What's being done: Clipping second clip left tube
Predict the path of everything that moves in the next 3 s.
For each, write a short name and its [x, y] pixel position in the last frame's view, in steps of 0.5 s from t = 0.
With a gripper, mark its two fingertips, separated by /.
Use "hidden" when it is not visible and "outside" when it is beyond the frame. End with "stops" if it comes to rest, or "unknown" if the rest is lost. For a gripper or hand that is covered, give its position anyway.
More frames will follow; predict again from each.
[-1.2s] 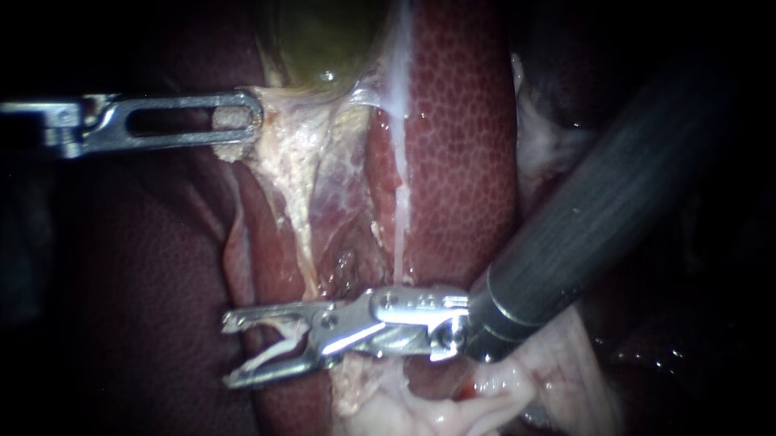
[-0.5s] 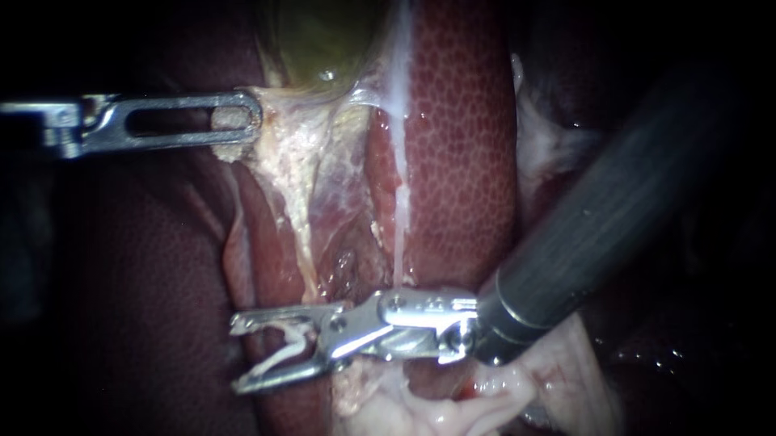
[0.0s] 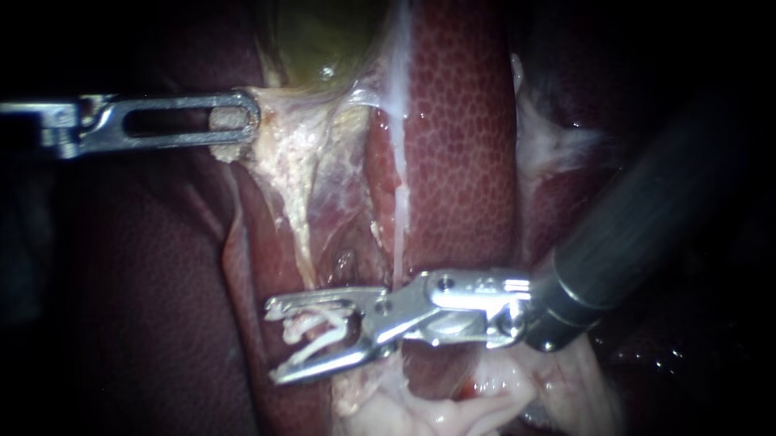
white surgical clip: [315, 335] [361, 297] [365, 283] [342, 305] [324, 318] [307, 326] [291, 334]
right gripper: [266, 308]/[272, 378] [313, 270]/[323, 346] [321, 259]/[333, 328] [301, 278]/[305, 348] [282, 296]/[283, 356] [265, 312]/[267, 355] [249, 328]/[250, 355]

